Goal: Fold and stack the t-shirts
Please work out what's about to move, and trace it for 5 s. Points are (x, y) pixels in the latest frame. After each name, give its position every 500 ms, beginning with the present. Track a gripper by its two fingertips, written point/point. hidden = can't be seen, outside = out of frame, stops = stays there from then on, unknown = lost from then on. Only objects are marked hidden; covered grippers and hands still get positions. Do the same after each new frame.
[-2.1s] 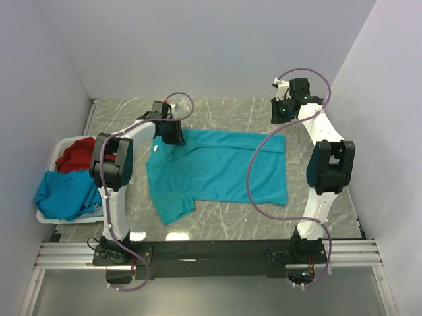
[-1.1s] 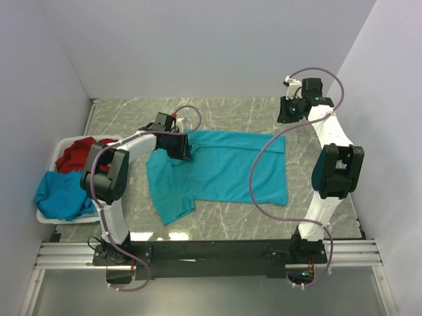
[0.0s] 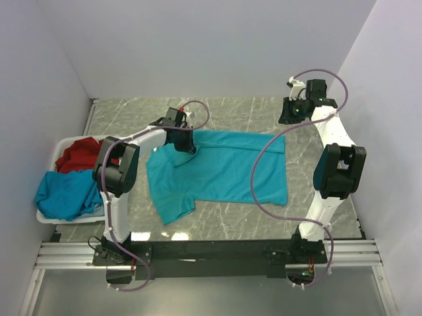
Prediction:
teal t-shirt: (215, 171) (215, 171) (215, 171) (215, 171) (215, 171) (215, 171) (215, 171) (216, 170) (219, 165) (225, 153) (225, 153)
robot's left gripper: (195, 152)/(195, 152) (196, 156)/(200, 156) (198, 153)/(203, 154) (186, 148)/(196, 149) (162, 150)/(175, 152) (155, 154)/(168, 156) (154, 153)/(167, 155) (153, 152)/(167, 154) (152, 150)/(165, 152) (178, 162)/(188, 169) (198, 199)/(201, 209)
robot's right gripper: (279, 122)/(281, 122) (280, 122)/(281, 122) (279, 123)/(281, 122) (264, 134)/(270, 129) (250, 135)/(255, 127) (248, 140)/(251, 133) (249, 134)/(250, 133) (247, 136)/(248, 135) (249, 119)/(249, 119) (251, 116)/(257, 109) (277, 169)/(278, 162)

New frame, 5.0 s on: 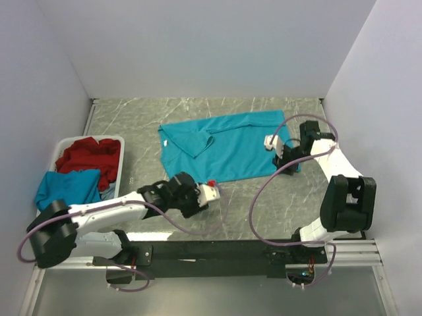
teal t-shirt: (225, 153) (225, 153) (225, 153) (225, 153) (225, 152) (226, 150) (228, 143) (229, 138) stops
robot's left gripper: (199, 201)/(201, 211) (195, 204)/(196, 212) (197, 201)/(197, 201) (196, 199)/(196, 199) (196, 199)/(196, 199) (190, 184)/(190, 184) (189, 150)/(189, 150) (187, 128)/(187, 128) (186, 125)/(186, 125) (185, 122)/(185, 122) (186, 118)/(186, 118)
robot's right gripper: (277, 173)/(278, 166) (275, 179)/(277, 172) (278, 180)/(280, 173) (300, 175)/(301, 168) (296, 173)/(297, 169) (298, 163)/(298, 163) (293, 146)/(293, 146) (292, 137)/(292, 137) (287, 135)/(287, 135) (289, 132)/(289, 132) (286, 133)/(286, 133)

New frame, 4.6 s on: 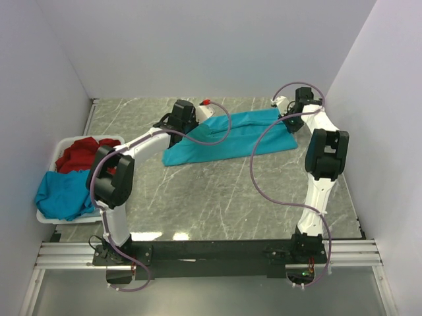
teal t-shirt: (228, 137) (228, 137) (228, 137) (228, 137) (228, 137) (227, 149) (227, 169) (227, 174) (223, 170) (213, 161) (208, 158)
robot's left gripper: (185, 122)/(185, 122) (186, 117)/(186, 117) (162, 106)/(180, 114) (145, 145)/(166, 144) (144, 158)/(164, 155) (147, 162)/(166, 158) (153, 167)/(170, 159) (160, 167)/(175, 158) (166, 145)/(169, 143) (161, 115)/(167, 110) (142, 72)/(159, 72)
robot's right gripper: (289, 132)/(289, 132) (286, 133)/(286, 133) (285, 130)/(293, 125) (264, 161)/(266, 152) (266, 154)/(267, 148) (264, 164)/(264, 164) (230, 208)/(228, 199) (229, 146)/(236, 143) (228, 143)/(235, 141) (238, 144)/(244, 139) (245, 177)/(247, 156)

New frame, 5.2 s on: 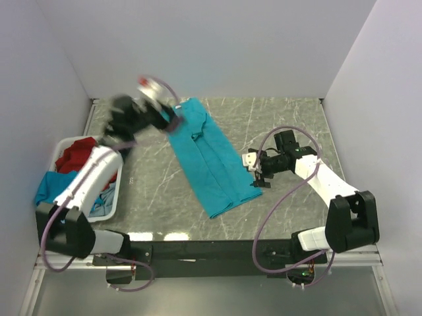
teal t-shirt: (208, 158) (208, 158) (208, 158) (208, 158) (207, 158) (204, 158) (203, 157) (199, 144) (197, 139) stops
robot's left gripper: (171, 108)/(186, 118) (209, 200)/(211, 219) (212, 203)/(214, 220) (215, 203)/(217, 211) (211, 204)/(211, 204) (210, 207)/(210, 207) (207, 205)/(207, 205) (191, 168)/(191, 168) (180, 147)/(180, 147) (179, 144)/(179, 144) (156, 121)/(171, 125)
robot's right gripper: (250, 184)/(247, 164) (253, 189)/(249, 170) (254, 192)/(250, 174) (254, 193)/(250, 175) (255, 199)/(249, 186) (250, 201)/(245, 195) (246, 194)/(246, 194) (225, 149)/(225, 149) (211, 129)/(211, 129) (210, 126)/(210, 126) (208, 118)/(213, 106)

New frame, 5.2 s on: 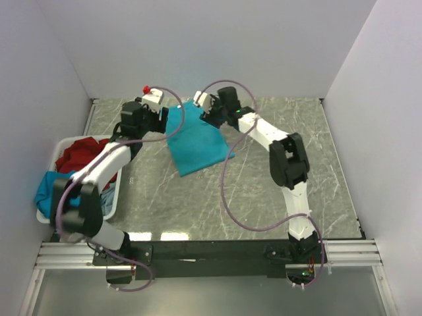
teal t-shirt: (196, 137) (196, 137) (195, 137) (194, 134) (203, 146) (221, 175) (220, 161) (218, 144) (217, 134) (217, 128) (217, 133)
robot's left gripper: (153, 113)/(168, 119) (185, 167)/(189, 180) (185, 165)/(188, 175) (183, 164)/(184, 168) (188, 176)/(188, 176) (202, 212)/(202, 212) (198, 163)/(198, 163) (195, 141)/(195, 141) (196, 124)/(196, 124) (196, 113)/(196, 113) (195, 129)/(195, 129)
robot's right gripper: (210, 121)/(215, 109) (230, 161)/(226, 149) (226, 162)/(221, 150) (223, 158)/(220, 150) (230, 170)/(230, 170) (250, 207)/(250, 207) (240, 152)/(240, 152) (233, 131)/(233, 131) (234, 120)/(234, 120) (234, 110)/(234, 110) (236, 123)/(236, 123)

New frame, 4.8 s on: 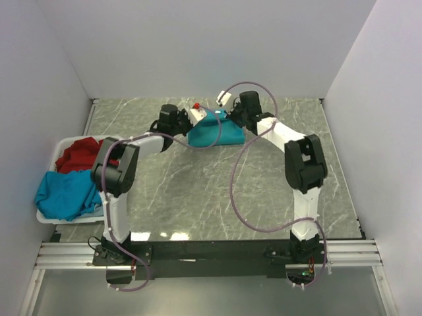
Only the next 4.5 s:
teal t-shirt: (216, 129) (219, 141) (223, 169) (225, 164) (224, 149) (224, 150) (224, 153) (224, 155) stops
robot's left gripper: (195, 121)/(195, 121) (207, 161)/(207, 161) (208, 205)/(208, 205) (204, 181)/(204, 181) (200, 137)/(200, 137) (200, 136)/(200, 136) (204, 148)/(204, 148) (209, 165)/(209, 165) (210, 177)/(210, 177) (202, 154)/(202, 154)
robot's right gripper: (235, 117)/(235, 117) (239, 162)/(239, 162) (254, 202)/(254, 202) (251, 177)/(251, 177) (238, 127)/(238, 127) (238, 129)/(238, 129) (250, 140)/(250, 140) (255, 161)/(255, 161) (257, 165)/(257, 165) (249, 147)/(249, 147)

